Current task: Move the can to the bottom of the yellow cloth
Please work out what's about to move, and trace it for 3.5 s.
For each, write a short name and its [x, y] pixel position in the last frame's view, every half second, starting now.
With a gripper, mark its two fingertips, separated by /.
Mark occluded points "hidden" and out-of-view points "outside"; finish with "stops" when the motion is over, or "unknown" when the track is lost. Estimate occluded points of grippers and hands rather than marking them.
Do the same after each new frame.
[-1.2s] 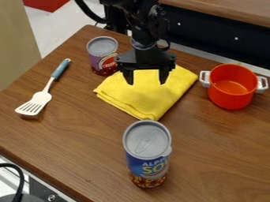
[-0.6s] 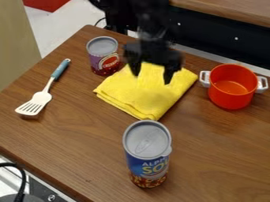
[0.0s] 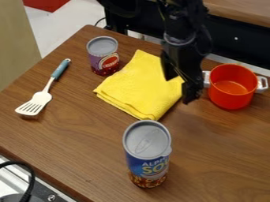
blue alphabet soup can: [147, 153] [147, 153] [146, 153] [144, 153] [127, 142] [108, 125] [93, 116] [83, 110]
black robot gripper: [168, 80]/[186, 104] [190, 108]/[194, 138] [178, 128]/[176, 161] [167, 143]/[159, 178] [149, 133]/[139, 167] [125, 115]/[117, 146] [111, 108]/[103, 136] [102, 105]/[94, 132]

